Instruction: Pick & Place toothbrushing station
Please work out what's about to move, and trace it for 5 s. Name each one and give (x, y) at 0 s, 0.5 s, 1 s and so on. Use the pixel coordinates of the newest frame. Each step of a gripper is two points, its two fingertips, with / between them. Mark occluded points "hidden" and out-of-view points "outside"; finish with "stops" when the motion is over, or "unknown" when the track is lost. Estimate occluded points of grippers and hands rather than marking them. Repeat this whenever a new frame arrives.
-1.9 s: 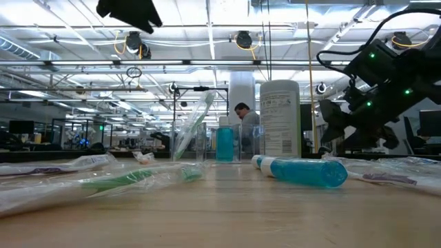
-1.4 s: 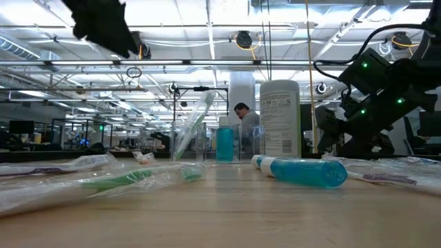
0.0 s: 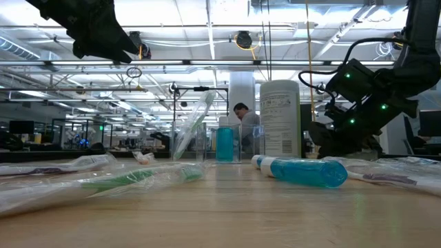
wrapped orange toothbrush: (342, 156) (341, 144) (337, 123) (331, 97) (317, 70) (303, 44) (275, 42) (243, 47) (234, 81) (236, 90) (235, 96)
robot's right gripper: (321, 156)/(322, 157) (318, 138)/(319, 139) (314, 113)/(315, 114) (301, 87)/(302, 87) (293, 58)/(294, 59) (281, 30)/(281, 31) (241, 9)/(242, 10) (228, 27)/(229, 27) (220, 61)/(221, 61) (221, 70)/(222, 70) (220, 78)/(220, 78)

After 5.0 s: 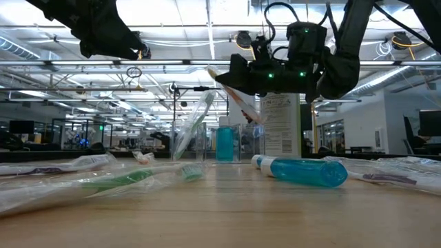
wrapped orange toothbrush: (235, 96) (232, 89) (230, 85) (234, 96) (238, 107) (236, 119) (234, 124) stops
robot's left gripper: (139, 57)/(143, 47) (139, 56)/(143, 47) (140, 55)/(144, 46) (141, 54)/(144, 44) (141, 55)/(144, 44) (141, 55)/(144, 44) (141, 55)/(144, 44) (141, 55)/(144, 44) (140, 55)/(144, 43) (138, 58)/(144, 42) (124, 59)/(128, 35)
robot's right gripper: (220, 78)/(220, 78) (211, 53)/(212, 53) (216, 72)/(217, 73) (220, 82)/(221, 82) (230, 95)/(230, 95) (226, 96)/(232, 96) (223, 94)/(233, 93) (225, 70)/(235, 71) (251, 81)/(260, 81) (278, 112)/(285, 114) (278, 111)/(284, 113)

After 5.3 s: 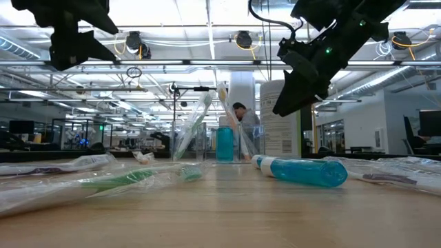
wrapped purple toothbrush: hidden hidden hidden hidden hidden hidden hidden hidden (8, 138) (38, 104) (83, 88)
robot's left gripper: (115, 58)/(116, 32) (95, 62)/(96, 35) (5, 89)/(11, 71) outside outside outside outside outside (13, 137)/(14, 137) (73, 96)/(73, 96) (118, 76)/(118, 76)

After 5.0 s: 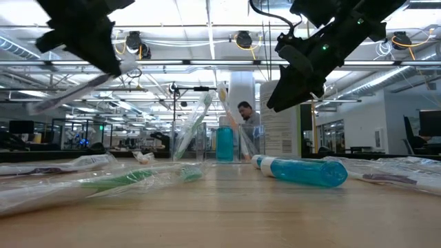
wrapped purple toothbrush: (83, 88) (143, 78) (173, 70) (192, 61) (195, 74) (188, 86) (191, 107) (192, 117) (191, 122) (191, 123) (195, 123)
robot's left gripper: (118, 76)/(118, 76) (171, 64)/(172, 64) (190, 57)/(190, 57) (205, 44)/(206, 44) (201, 55)/(203, 54) (195, 59)/(195, 58) (200, 84)/(201, 84) (200, 95)/(201, 94) (196, 108)/(200, 107) (196, 108)/(200, 107) (194, 103)/(206, 98)

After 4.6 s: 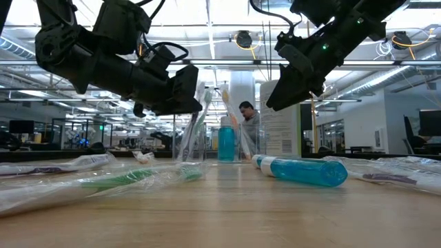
small blue mouthwash bottle: (279, 164) (279, 164) (279, 164) (279, 164) (279, 164) (282, 164) (286, 163) (290, 163) (271, 135) (239, 88) (225, 88)
robot's left gripper: (195, 109)/(201, 107) (194, 99)/(206, 93) (195, 93)/(206, 86) (193, 74)/(201, 65) (194, 56)/(199, 47) (206, 41)/(210, 31) (205, 53)/(209, 45) (201, 63)/(206, 55) (201, 63)/(206, 55) (197, 46)/(201, 37) (196, 45)/(200, 35)
robot's right gripper: (270, 104)/(277, 107) (270, 104)/(277, 107) (271, 104)/(277, 108) (266, 114)/(272, 119) (260, 119)/(267, 126) (264, 148)/(271, 152) (261, 161)/(269, 163) (264, 162)/(268, 163) (253, 143)/(256, 146) (214, 70)/(217, 75) (208, 65)/(212, 69)

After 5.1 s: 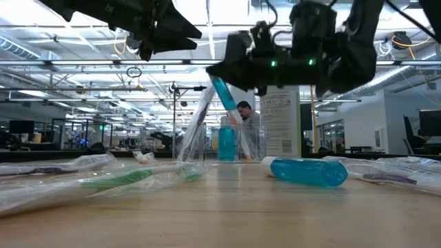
small blue mouthwash bottle: (223, 90) (218, 108) (218, 116) (216, 127) (214, 139) stops
robot's right gripper: (211, 71)/(215, 74) (208, 87)/(213, 90) (206, 96)/(212, 98) (206, 96)/(211, 98) (204, 86)/(211, 89) (218, 79)/(224, 81) (229, 72)/(234, 75) (260, 108)/(265, 111) (321, 103)/(329, 108) (384, 120)/(396, 122) (430, 150)/outside

